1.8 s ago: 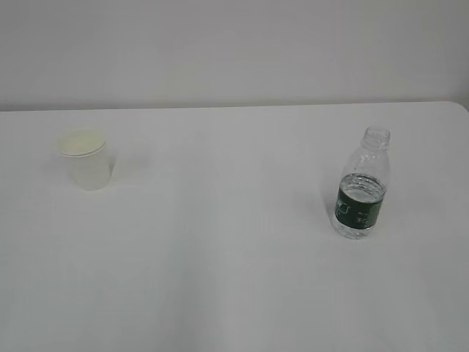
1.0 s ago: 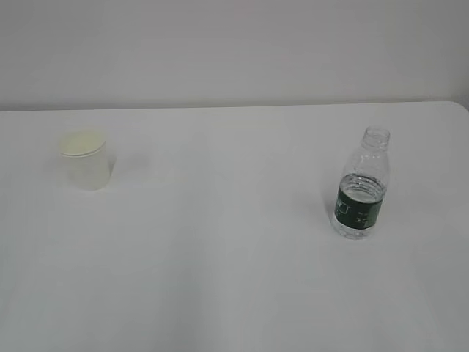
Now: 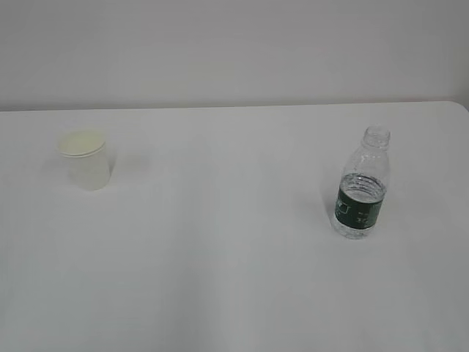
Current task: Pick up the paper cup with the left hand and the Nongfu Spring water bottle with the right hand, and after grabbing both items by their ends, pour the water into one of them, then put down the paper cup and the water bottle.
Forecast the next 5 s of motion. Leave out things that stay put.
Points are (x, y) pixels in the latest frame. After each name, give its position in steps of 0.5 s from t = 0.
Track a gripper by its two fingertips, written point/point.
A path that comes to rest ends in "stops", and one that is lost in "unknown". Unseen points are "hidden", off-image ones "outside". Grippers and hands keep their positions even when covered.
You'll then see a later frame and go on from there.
robot's left gripper: outside outside outside outside outside outside outside outside outside/(1, 190) outside/(11, 225) (5, 245)/(46, 254)
robot's right gripper: outside outside outside outside outside outside (447, 130)/outside (444, 145)/outside (441, 189)/outside (401, 210)/(441, 200) (392, 234)/(430, 220)

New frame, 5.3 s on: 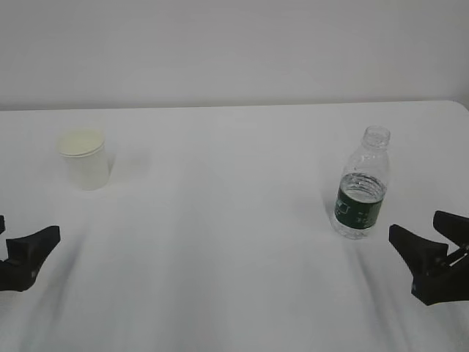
clear water bottle with green label: (363, 185) (363, 185) (363, 185) (363, 185) (363, 185) (364, 183) (364, 182) (363, 182) (363, 181) (366, 187) (378, 160)
robot's left gripper: (6, 224)/(53, 232) (4, 208)/(50, 213) (5, 208)/(50, 213) (8, 208)/(50, 214) stops
robot's right gripper: (392, 235)/(429, 222) (379, 242)/(424, 227) (364, 233)/(406, 219) (354, 225)/(393, 212) (341, 219)/(377, 206) (335, 201)/(369, 189) (329, 191)/(360, 178) (330, 196)/(359, 185) (330, 196)/(355, 186) (333, 202)/(358, 191) (341, 178)/(368, 165)

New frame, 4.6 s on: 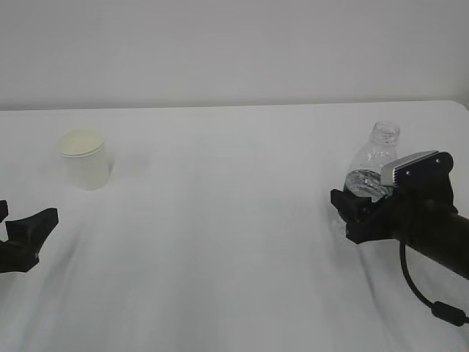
clear water bottle with green label: (368, 180) (380, 154) (393, 130) stops
robot's left gripper: (11, 209)/(51, 214) (9, 208)/(50, 214) (9, 215)/(50, 220) (23, 194)/(62, 198) (35, 169)/(73, 173) (39, 182)/(75, 187) (55, 190)/(89, 195) (60, 182)/(93, 186) (63, 166)/(96, 170) (73, 162)/(104, 166) (78, 156)/(109, 160)
robot's right gripper: (334, 197)/(360, 186) (343, 172)/(371, 159) (355, 149)/(386, 134) stops

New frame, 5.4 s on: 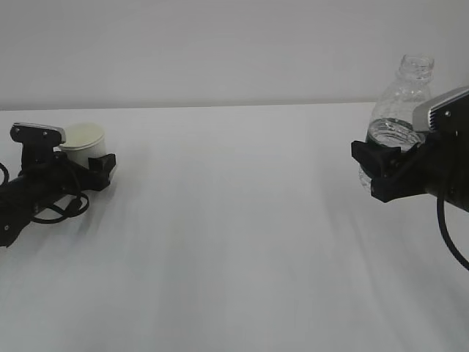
white paper cup: (85, 153) (89, 152) (99, 130) (122, 127) (178, 150) (242, 183) (269, 203) (277, 212) (278, 213) (284, 218) (290, 224)
clear water bottle with green label: (394, 128) (394, 128) (394, 128) (394, 129) (389, 133) (382, 139) (373, 145) (353, 146) (331, 139) stops
robot's left gripper: (83, 155)/(113, 158) (89, 155)/(115, 159) (105, 132)/(129, 141) (133, 130)/(152, 144) (194, 153)/(208, 173) (265, 189)/(277, 219) (283, 205)/(295, 239) (286, 214)/(298, 249) (287, 214)/(299, 248) (300, 221)/(310, 259) (302, 225)/(312, 264)
robot's right gripper: (355, 149)/(385, 134) (355, 149)/(385, 134) (355, 149)/(385, 134) (355, 151)/(385, 136) (350, 156)/(379, 139) (345, 162)/(373, 143) (336, 173)/(361, 150) (320, 177)/(341, 150) (299, 164)/(315, 131) (301, 163)/(316, 128) (302, 160)/(315, 123)

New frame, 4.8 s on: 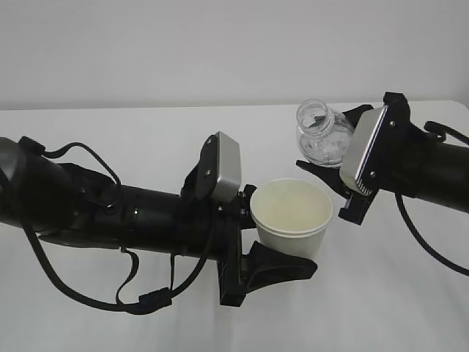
clear water bottle with green label: (329, 137) (329, 136) (332, 131) (333, 132) (334, 130) (336, 126) (335, 123) stops
robot's right gripper: (302, 161)/(316, 126) (302, 155)/(314, 117) (309, 145)/(321, 107) (310, 145)/(319, 107) (310, 139)/(317, 101) (313, 131)/(321, 92) (313, 125)/(320, 88) (316, 122)/(323, 85) (316, 119)/(322, 82) stops

